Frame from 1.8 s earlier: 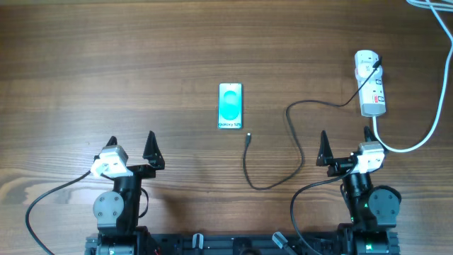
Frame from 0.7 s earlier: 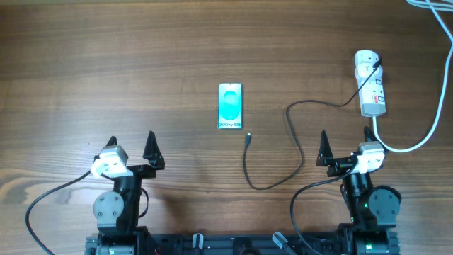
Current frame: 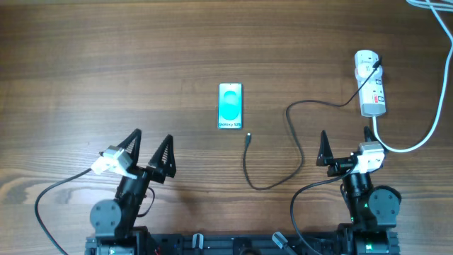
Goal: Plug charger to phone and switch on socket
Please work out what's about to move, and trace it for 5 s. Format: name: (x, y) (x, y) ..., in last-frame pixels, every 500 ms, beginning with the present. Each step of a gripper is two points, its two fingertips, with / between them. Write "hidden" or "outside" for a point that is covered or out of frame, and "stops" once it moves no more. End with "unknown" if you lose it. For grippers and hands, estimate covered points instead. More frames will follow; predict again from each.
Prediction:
robot's left gripper: (139, 131)/(169, 136) (122, 107)/(158, 115) (162, 84)/(191, 72) (188, 99)/(225, 94) (201, 90)/(235, 86) (217, 94)/(250, 92) (215, 99)/(246, 98) (216, 101)/(248, 100) (216, 100)/(247, 99) (215, 105)/(246, 104) (219, 104)/(243, 104)

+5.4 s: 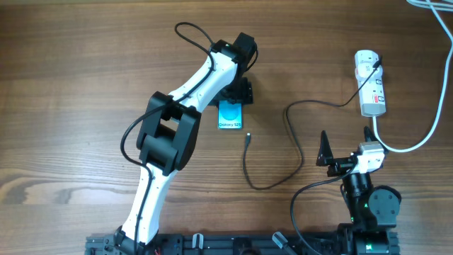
blue-screen smartphone: (230, 106) (230, 106) (230, 108) (232, 111) (236, 115) (242, 92) (238, 72) (231, 66) stops
robot's left gripper: (218, 104)/(245, 104) (219, 104)/(244, 104) (220, 105)/(243, 105) (216, 111)/(237, 109) (225, 119)/(246, 112) (241, 97)/(251, 76) (236, 78)/(239, 53) (229, 74)/(231, 49) stops

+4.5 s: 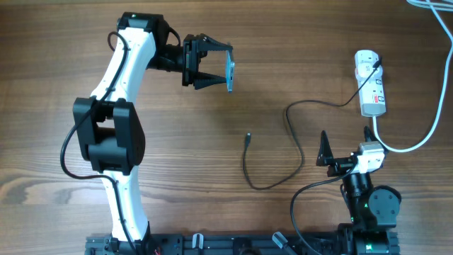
robot's right gripper: (324, 132)/(364, 128) (322, 132)/(361, 127) (317, 143)/(326, 129) (317, 119)/(345, 113) (283, 116)/(310, 113) (220, 107)/(261, 94) (208, 79)/(247, 75) (217, 70)/(240, 69) (218, 70)/(236, 69) (222, 68)/(236, 67) (228, 68)/(231, 67)

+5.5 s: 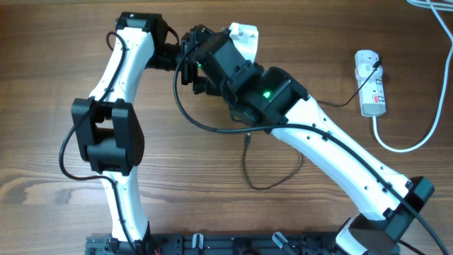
blue-screen smartphone: hidden hidden hidden hidden hidden (227, 70) (209, 79) (189, 84) stops
robot's left gripper: (228, 80)/(229, 40) (228, 77)/(229, 44) (228, 72)/(229, 50) (228, 66)/(229, 59) (228, 62)/(228, 62) (225, 69)/(225, 69) (203, 79)/(204, 79) (188, 82)/(188, 82) stops
robot's right gripper: (227, 67)/(228, 67) (229, 68)/(229, 69) (231, 68)/(231, 70) (232, 66)/(232, 68) (242, 44)/(255, 83) (285, 81)/(326, 101) (239, 134)/(271, 138) (236, 145)/(257, 147) (243, 145)/(254, 147) (245, 145)/(251, 146) (245, 146)/(250, 147)

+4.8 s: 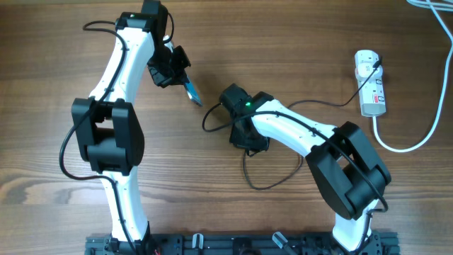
blue-screen smartphone: (188, 85) (188, 86) (188, 86) (216, 70) (232, 64) (244, 62) (247, 61) stops
black charger cable: (296, 139) (296, 139) (296, 139) (291, 134) (290, 130) (291, 126) (291, 122) stops
robot's left gripper: (187, 83)/(187, 83) (187, 83)/(187, 83) (187, 84)/(187, 84) (212, 70)/(213, 70) (248, 66)/(248, 66) (247, 63)/(247, 63) stops
robot's right gripper: (246, 146)/(251, 147) (245, 147)/(249, 148) (246, 147)/(248, 148) (238, 148)/(239, 148) (229, 135)/(230, 135) (245, 119)/(245, 119) (243, 115)/(244, 115) (245, 110)/(245, 110) stops

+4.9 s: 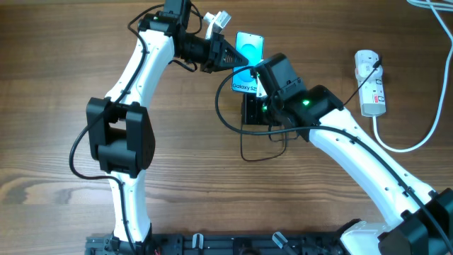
blue-screen smartphone: (248, 62) (247, 63) (246, 63) (246, 62) (245, 62) (244, 62) (241, 62) (242, 56) (242, 51) (239, 61) (236, 75)
black charger cable: (290, 120) (290, 120) (290, 120) (290, 120) (289, 120) (289, 120) (288, 119) (286, 114) (284, 109) (284, 114) (285, 121)
robot's left gripper: (246, 62)/(246, 62) (246, 63)/(246, 63) (246, 63)/(246, 63) (246, 64)/(246, 64) (245, 64)/(245, 64) (243, 63)/(243, 63) (241, 64)/(241, 64) (241, 67)/(241, 67) (239, 54)/(239, 54) (239, 50)/(239, 50) (227, 72)/(227, 72)
robot's right gripper: (244, 111)/(244, 111) (243, 111)/(243, 111) (242, 111)/(243, 111) (242, 111)/(242, 111) (241, 109)/(242, 109) (240, 106)/(240, 106) (238, 105)/(240, 105) (248, 106)/(279, 109) (307, 108)/(341, 121) (306, 108)/(340, 121) (301, 111)/(334, 123)

